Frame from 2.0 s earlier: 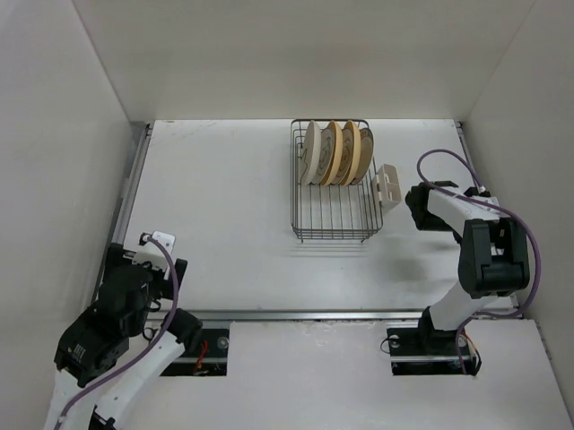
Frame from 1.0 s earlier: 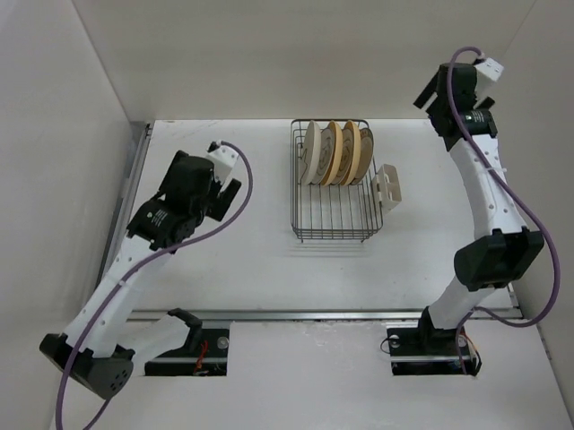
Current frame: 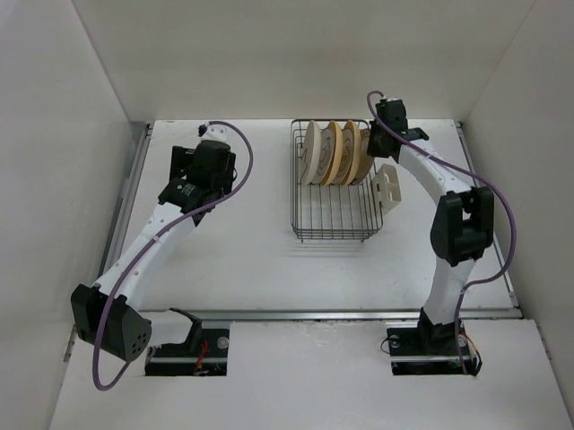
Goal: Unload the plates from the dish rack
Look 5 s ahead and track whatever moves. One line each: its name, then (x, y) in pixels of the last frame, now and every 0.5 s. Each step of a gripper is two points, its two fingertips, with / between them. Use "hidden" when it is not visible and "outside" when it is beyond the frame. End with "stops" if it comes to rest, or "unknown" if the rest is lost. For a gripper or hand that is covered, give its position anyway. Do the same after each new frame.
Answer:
white plate with green lettered rim: (362, 156) (365, 139) (318, 115) (261, 183) (239, 211) (235, 214) stops
robot's left gripper: (180, 175)/(215, 178) (180, 172)/(216, 177) (201, 169)/(238, 180) (187, 180)/(225, 185) (189, 195)/(225, 201) (186, 206)/(221, 214) (182, 209)/(217, 216) (161, 212)/(196, 216) (172, 204)/(206, 213) stops
robot's right gripper: (372, 151)/(373, 152) (377, 130)/(377, 130) (372, 93)/(372, 93) (264, 179)/(264, 179) (248, 189)/(248, 189) (248, 202)/(254, 200) (251, 198)/(268, 192) (324, 103)/(348, 105) (349, 132)/(362, 133) (358, 134)/(366, 135) (367, 136)/(367, 136)

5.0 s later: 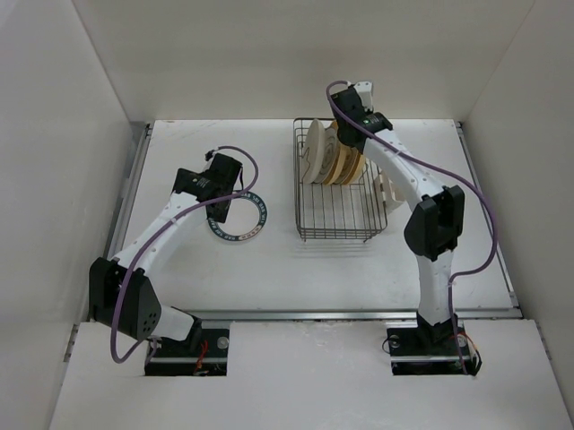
white plate with green lettered rim: (238, 216) (238, 216) (238, 216) (238, 216) (238, 216) (238, 216) (238, 216) (238, 216) (238, 215) (239, 213) (236, 198)
yellow plate: (355, 154) (363, 150) (371, 144) (380, 125) (396, 111) (410, 94) (336, 113) (281, 192) (263, 239) (258, 254) (257, 261)
white plate with thin dark rim: (347, 157) (353, 156) (360, 156) stops
yellow plate: (336, 153) (343, 152) (351, 153) stops
white plate with thin dark rim: (328, 155) (334, 154) (342, 155) stops
cream plate: (314, 151) (322, 151) (331, 151) stops
wire dish rack with cutlery holder: (340, 179) (344, 179) (353, 180) stops
robot's left gripper: (173, 206)/(207, 214) (174, 204)/(207, 213) (175, 202)/(208, 211) (174, 201)/(208, 210) (174, 199)/(207, 209) (193, 204)/(225, 216) (208, 204)/(237, 212) (200, 216)/(219, 215) (207, 223)/(223, 221) (213, 216)/(217, 215) (212, 203)/(215, 202)
robot's right gripper: (367, 136)/(367, 136) (377, 131)/(377, 131) (382, 128)/(382, 128) (395, 114)/(395, 114) (417, 101)/(417, 101) (431, 93)/(431, 93) (376, 94)/(376, 94) (302, 184)/(302, 184) (284, 217)/(284, 217) (278, 230)/(278, 230) (276, 237)/(276, 237)

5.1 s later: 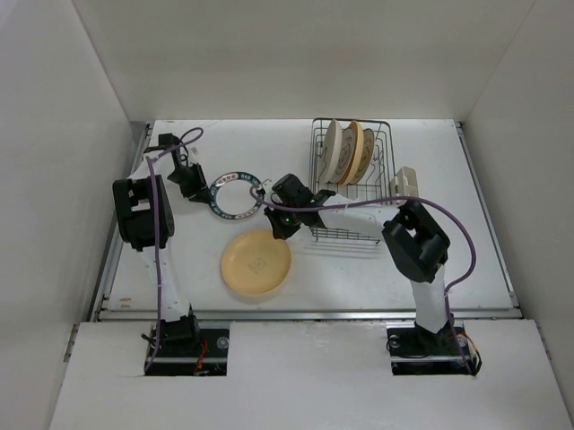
white plate with thin dark rim: (362, 156) (362, 156) (362, 156) (362, 156) (362, 155) (368, 145) (380, 109) (309, 128) (252, 186) (245, 192) (248, 182)
robot's left gripper: (210, 201)/(214, 200) (200, 201)/(215, 194) (180, 192)/(207, 185) (154, 182)/(187, 182) (150, 184)/(183, 185) (150, 185)/(183, 186) (180, 178)/(207, 178) (215, 181)/(231, 180) (215, 190)/(228, 189) (226, 190)/(227, 190) (228, 183)/(229, 182)
robot's right gripper: (274, 236)/(274, 236) (265, 228)/(275, 220) (291, 137)/(318, 135) (369, 145)/(385, 152) (373, 159)/(373, 159) (378, 143)/(378, 143) (409, 112)/(409, 112) (312, 141)/(312, 141) (265, 186)/(265, 186) (261, 186)/(261, 186) (260, 167)/(273, 164)

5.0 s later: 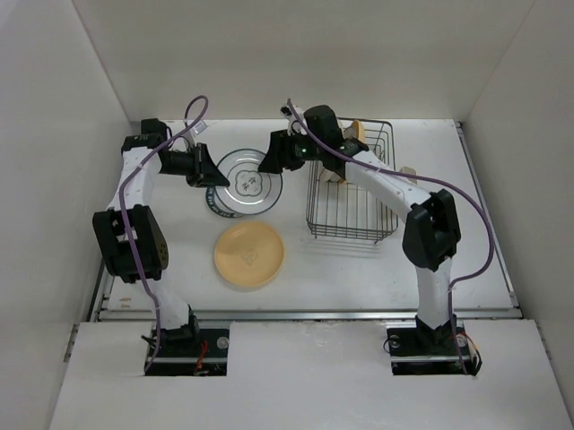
white plate with green lettered rim: (234, 193) (233, 194) (223, 196) stops
white plate with thin dark rim: (248, 182) (228, 178) (225, 192) stops
yellow plate: (353, 151) (353, 151) (353, 151) (353, 151) (353, 151) (353, 151) (356, 148) (366, 133) (382, 117) (343, 110) (257, 192)
robot's left gripper: (228, 183)/(230, 183) (211, 182)/(213, 181) (200, 201)/(217, 194) (192, 196)/(210, 191) (177, 195)/(199, 192) (175, 198)/(197, 195) stops
robot's right gripper: (259, 169)/(271, 166) (291, 132)/(310, 129) (297, 139)/(317, 136) (337, 123)/(361, 127) (359, 135)/(374, 139) (362, 141)/(366, 142) (369, 135)/(371, 135) (393, 119)/(393, 119) (408, 111)/(408, 111) (373, 106)/(373, 106) (268, 177)/(268, 177)

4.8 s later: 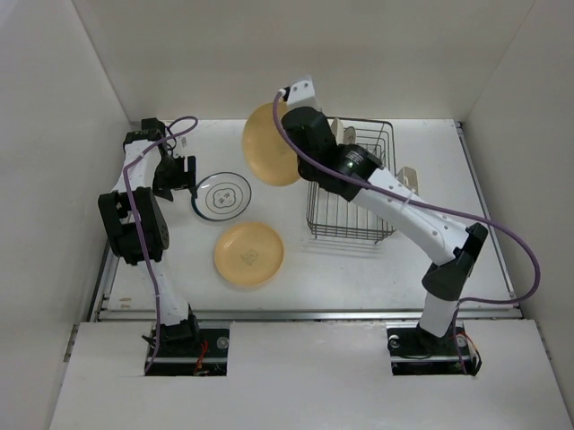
yellow plate: (275, 144) (240, 241) (248, 252) stops
white plate with thin dark rim: (343, 153) (343, 153) (343, 153) (343, 153) (343, 153) (346, 152) (358, 139) (364, 106) (295, 142) (246, 178) (241, 185)
robot's left gripper: (174, 199)/(196, 196) (173, 199)/(195, 196) (172, 199)/(194, 197) (171, 196)/(193, 194) (170, 196)/(193, 193) (170, 196)/(193, 193) (170, 196)/(193, 193) (181, 188)/(205, 184) (201, 176)/(221, 176) (202, 184)/(221, 183) (218, 185)/(220, 185)
robot's right gripper: (311, 126)/(311, 126) (255, 212)/(255, 212) (255, 221)/(267, 206) (330, 124)/(349, 128) (357, 135)/(370, 141) (356, 152)/(356, 152) (363, 137)/(363, 137) (399, 110)/(399, 110) (300, 119)/(300, 119) (259, 171)/(259, 171) (255, 173)/(255, 173)

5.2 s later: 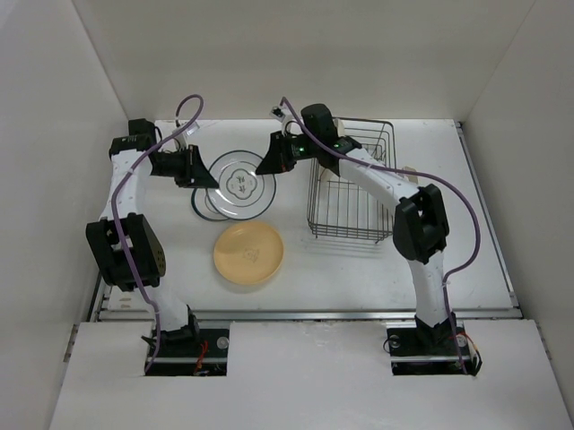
white plate with thin dark rim: (241, 185) (231, 177) (223, 191) stops
cream plate: (332, 150) (332, 150) (332, 150) (332, 150) (333, 150) (345, 128) (317, 154) (249, 232) (248, 249) stops
robot's left gripper: (218, 185)/(220, 185) (210, 180)/(212, 180) (198, 199)/(206, 195) (186, 206)/(202, 200) (176, 192)/(195, 186) (177, 194)/(195, 188) (175, 194)/(193, 189) (169, 190)/(188, 184) (167, 189)/(187, 184) (166, 189)/(186, 184) (148, 191)/(175, 185)
robot's right gripper: (255, 173)/(256, 173) (262, 158)/(277, 155) (284, 125)/(304, 122) (327, 116)/(354, 119) (341, 147)/(345, 147) (350, 133)/(354, 133) (361, 101)/(366, 100) (258, 218)/(260, 216) (257, 233)/(268, 218) (268, 226)/(281, 206) (262, 223)/(283, 205)

